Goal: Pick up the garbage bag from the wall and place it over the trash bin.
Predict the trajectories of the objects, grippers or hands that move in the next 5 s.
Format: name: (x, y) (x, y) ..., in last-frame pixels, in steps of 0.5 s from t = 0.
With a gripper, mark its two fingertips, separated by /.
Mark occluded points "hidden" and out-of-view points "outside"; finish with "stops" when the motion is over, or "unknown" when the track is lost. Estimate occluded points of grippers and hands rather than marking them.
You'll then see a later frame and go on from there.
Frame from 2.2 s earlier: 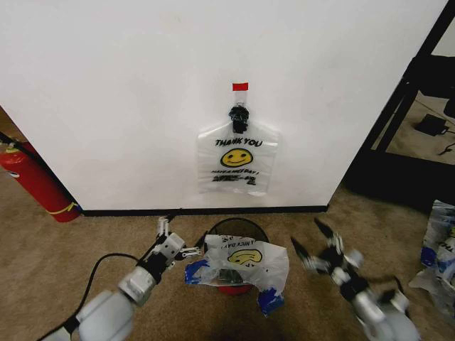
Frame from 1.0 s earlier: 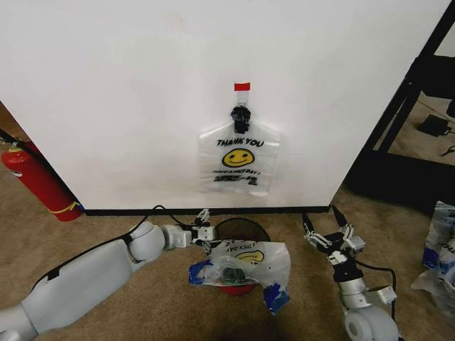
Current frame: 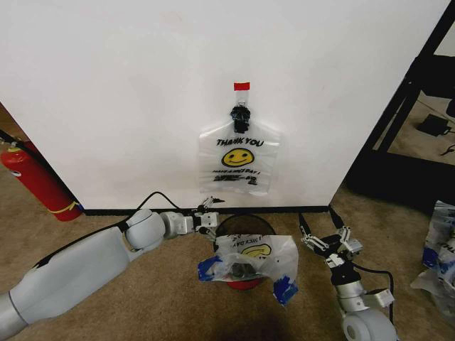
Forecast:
clear smiley plastic bag with blue handles: (252, 262) (252, 262) (252, 262) (252, 262) (256, 249) (233, 242) (232, 251) (235, 255) stops
black mesh trash bin with red base: (245, 250) (245, 250) (245, 250) (245, 250) (242, 246) (217, 248) (216, 258) (220, 260) stops
robot's left gripper: (224, 200)/(228, 227) (225, 199)/(240, 217) (229, 206)/(244, 221) (232, 215)/(238, 222) (228, 221)/(229, 222) (187, 227)/(188, 227) (188, 249)/(189, 249) (188, 259)/(194, 256) (164, 221)/(187, 219) (226, 234)/(253, 252) (233, 239)/(257, 257)
robot's right gripper: (329, 208)/(303, 215) (329, 211)/(303, 218) (333, 215)/(306, 221) (333, 216)/(305, 225) (334, 215)/(306, 223) (334, 212)/(307, 220) (320, 213)/(295, 223) (317, 212)/(292, 223) (314, 214)/(289, 225) (309, 233)/(290, 252) (308, 244)/(294, 267)

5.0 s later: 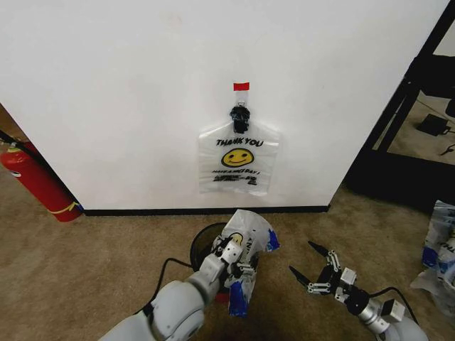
clear smiley plastic bag with blue handles: (238, 256) (238, 256) (239, 256) (237, 253) (237, 254) (239, 254) (240, 254) (240, 254) (240, 256) (240, 254) (248, 261)
black mesh trash bin with red base: (223, 261) (223, 261) (223, 261) (223, 261) (223, 261) (223, 261) (223, 261) (223, 261) (226, 261) (227, 263) (242, 264)
robot's left gripper: (233, 239)/(257, 257) (239, 235)/(254, 244) (243, 236)/(244, 237) (224, 229)/(224, 229) (219, 239)/(219, 239) (226, 238)/(226, 238) (234, 237)/(234, 237) (230, 239)/(230, 239) (228, 240)/(228, 240) (229, 245)/(229, 245) (221, 233)/(221, 233)
robot's right gripper: (308, 244)/(294, 267) (299, 248)/(283, 269) (292, 250)/(276, 271) (285, 251)/(269, 263) (286, 247)/(268, 251) (274, 239)/(260, 243) (267, 238)/(254, 241) (258, 240)/(246, 243) (252, 248)/(248, 248) (250, 243)/(250, 243) (273, 253)/(273, 253)

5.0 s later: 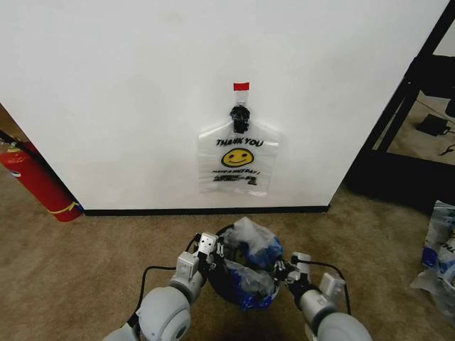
clear smiley plastic bag with blue handles: (248, 261) (254, 251) (253, 252) (254, 248) (254, 237) (254, 229) (250, 229) (247, 226) (244, 224) (243, 224) (232, 229)
black mesh trash bin with red base: (242, 264) (261, 260) (257, 257) (255, 250) (255, 236) (257, 227) (250, 226) (247, 223) (244, 221) (244, 222) (235, 225)
robot's left gripper: (221, 233)/(221, 233) (210, 227)/(210, 227) (209, 231)/(210, 231) (213, 223)/(222, 227) (195, 214)/(215, 231) (206, 208)/(225, 233) (229, 209)/(240, 235) (240, 216)/(238, 234) (237, 216)/(231, 231) (234, 215)/(230, 233) (232, 214)/(228, 229)
robot's right gripper: (273, 253)/(273, 253) (293, 249)/(293, 249) (288, 245)/(288, 245) (285, 235)/(285, 235) (286, 222)/(286, 222) (289, 214)/(289, 214) (282, 214)/(281, 214) (280, 210)/(280, 210) (275, 210)/(275, 210) (280, 207)/(280, 207) (266, 211)/(266, 211)

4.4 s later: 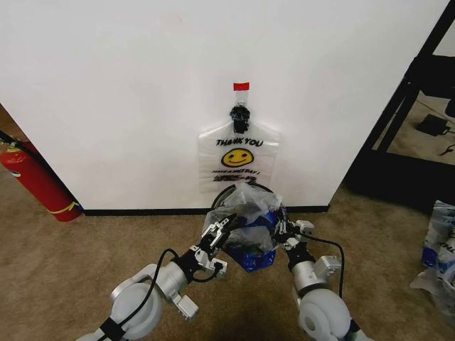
clear smiley plastic bag with blue handles: (245, 223) (234, 228) (229, 231) (233, 233) (239, 240) (241, 253) (240, 261) (245, 259) (252, 251) (250, 253) (244, 258)
black mesh trash bin with red base: (246, 221) (237, 224) (231, 226) (233, 227) (239, 235) (242, 254) (240, 268) (246, 267) (256, 259) (253, 260) (245, 265)
robot's left gripper: (233, 214)/(229, 232) (232, 213)/(228, 229) (230, 215)/(227, 223) (228, 220)/(228, 220) (225, 215)/(225, 215) (212, 219)/(212, 219) (206, 227)/(206, 227) (208, 233)/(208, 233) (208, 217)/(212, 233) (215, 209)/(227, 238) (220, 212)/(232, 234)
robot's right gripper: (278, 208)/(278, 208) (270, 211)/(270, 211) (261, 212)/(261, 212) (263, 212)/(263, 212) (267, 218)/(266, 218) (269, 227)/(269, 227) (261, 239)/(260, 239) (266, 235)/(266, 235) (280, 227)/(280, 227) (278, 231)/(278, 232) (268, 235)/(268, 235)

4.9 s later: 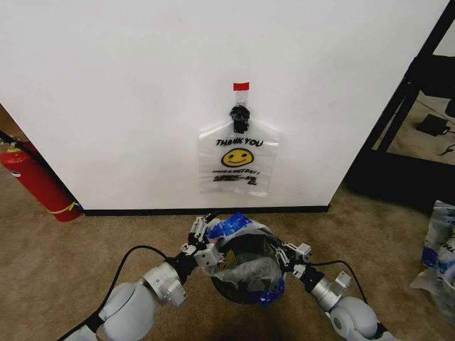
clear smiley plastic bag with blue handles: (244, 257) (244, 263) (244, 270) (245, 268) (246, 254) (247, 240) (246, 227) (246, 215) (245, 210) (245, 209) (254, 203)
black mesh trash bin with red base: (245, 264) (246, 268) (247, 273) (248, 272) (249, 261) (249, 249) (247, 235) (245, 222) (244, 215) (244, 215) (252, 205)
robot's left gripper: (220, 210)/(233, 235) (223, 217)/(227, 226) (214, 224)/(214, 224) (206, 234)/(206, 234) (208, 226)/(211, 232) (197, 218)/(208, 237) (213, 224)/(242, 236) (229, 233)/(256, 239) (226, 233)/(246, 236) (235, 234)/(240, 235) (236, 239)/(237, 239)
robot's right gripper: (270, 234)/(269, 234) (267, 236)/(267, 236) (264, 242)/(264, 242) (267, 242)/(266, 242) (270, 232)/(270, 232) (280, 227)/(280, 227) (294, 217)/(294, 216) (281, 212)/(281, 212) (274, 211)/(274, 211) (276, 211)/(276, 211) (282, 206)/(282, 206)

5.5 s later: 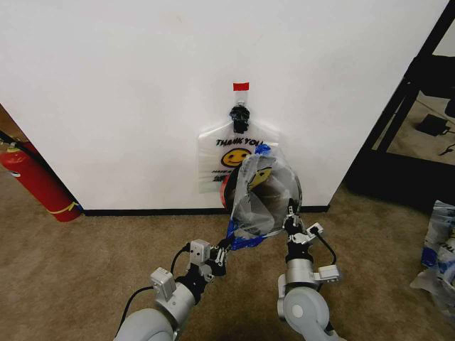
clear smiley plastic bag with blue handles: (263, 197) (262, 195) (258, 204) (252, 215) (251, 220) (252, 217) (253, 220) (256, 220) (252, 226) (245, 240) (238, 254)
black mesh trash bin with red base: (261, 195) (260, 194) (259, 206) (250, 214) (249, 218) (255, 218) (256, 223) (259, 222) (255, 229) (247, 244) (239, 259)
robot's left gripper: (232, 236)/(233, 237) (222, 235)/(222, 235) (213, 230)/(213, 230) (207, 230)/(207, 230) (206, 233)/(206, 233) (198, 238)/(208, 243) (180, 235)/(202, 248) (201, 236)/(224, 257) (187, 199)/(214, 210) (203, 208)/(226, 214) (206, 214)/(219, 217)
robot's right gripper: (293, 201)/(293, 201) (294, 200)/(294, 200) (290, 209)/(289, 209) (279, 211)/(279, 211) (279, 221)/(279, 221) (288, 212)/(287, 212) (287, 213)/(287, 213) (291, 211)/(290, 211) (284, 218)/(283, 218) (272, 229)/(271, 229) (269, 230)/(268, 230)

